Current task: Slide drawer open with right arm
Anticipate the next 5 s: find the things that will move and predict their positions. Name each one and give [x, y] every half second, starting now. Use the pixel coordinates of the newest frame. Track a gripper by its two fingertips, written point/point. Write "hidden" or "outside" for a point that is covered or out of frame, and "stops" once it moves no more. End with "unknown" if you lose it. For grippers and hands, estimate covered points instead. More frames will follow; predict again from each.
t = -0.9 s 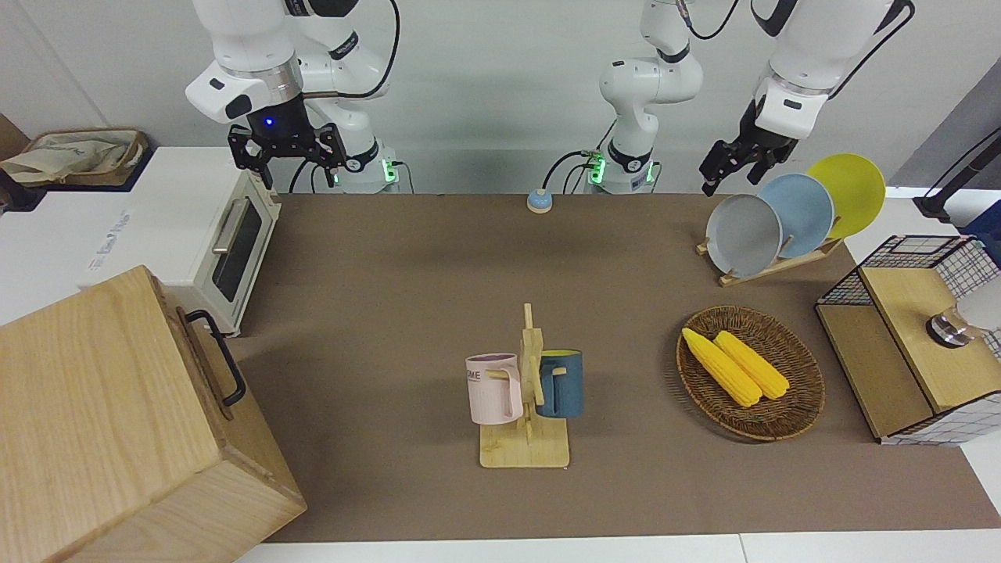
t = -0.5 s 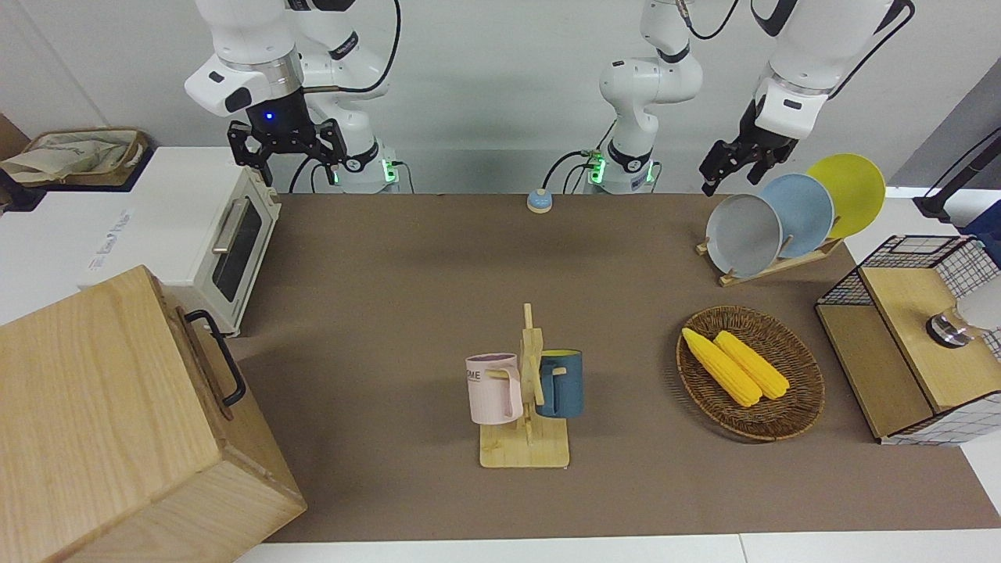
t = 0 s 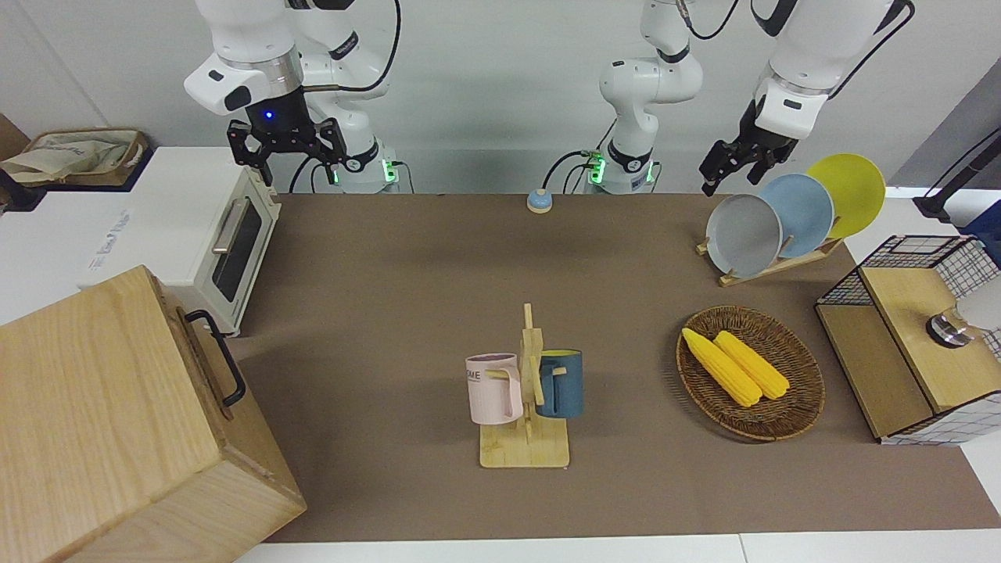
wooden drawer with black handle: [113, 425] [113, 425] [113, 425] [113, 425] [113, 425] [113, 425] [113, 425] [113, 425] [113, 425] [115, 424] [134, 414]
robot's right gripper: [272, 183]/[330, 181] [275, 182]/[333, 184] [292, 194]/[349, 210] [293, 210]/[338, 236] [289, 240]/[320, 269] [286, 273]/[311, 303] [241, 307]/[271, 336] [214, 329]/[246, 355] [199, 347]/[224, 366] [219, 359]/[228, 365] [233, 355]/[239, 360]

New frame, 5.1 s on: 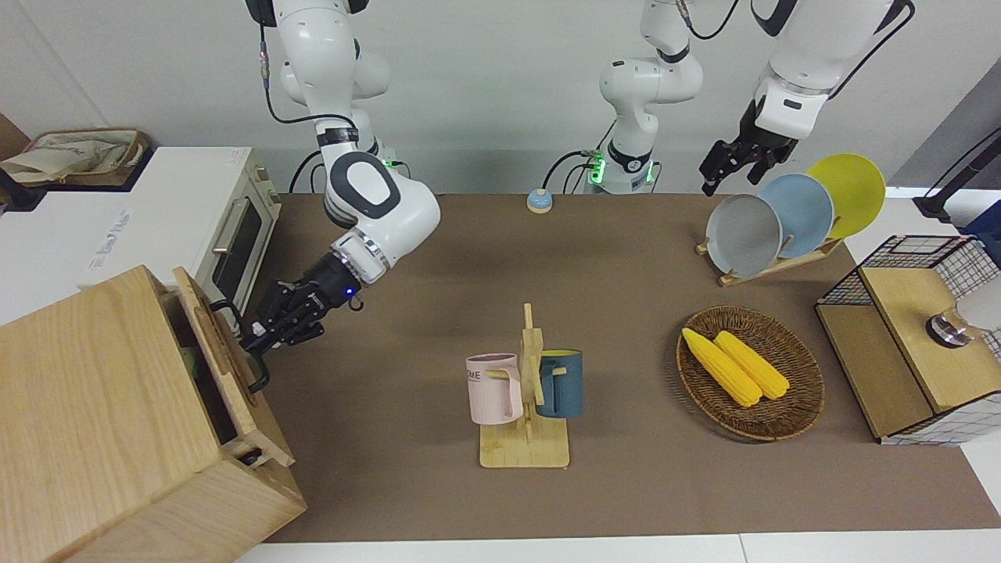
wooden drawer with black handle: [141, 410] [204, 375] [250, 349] [272, 336] [282, 328] stops
small green box: hidden [246, 338] [286, 314] [308, 301] [318, 295] stops
robot's right gripper: [244, 349]/[250, 354] [307, 314]/[312, 320] [351, 289]/[356, 294] [372, 274]/[377, 279] [385, 265]/[390, 270] [384, 258]/[392, 268] [388, 222]/[412, 255] [407, 210]/[438, 237] [386, 194]/[432, 211] [336, 179]/[388, 184] [285, 176]/[334, 177]

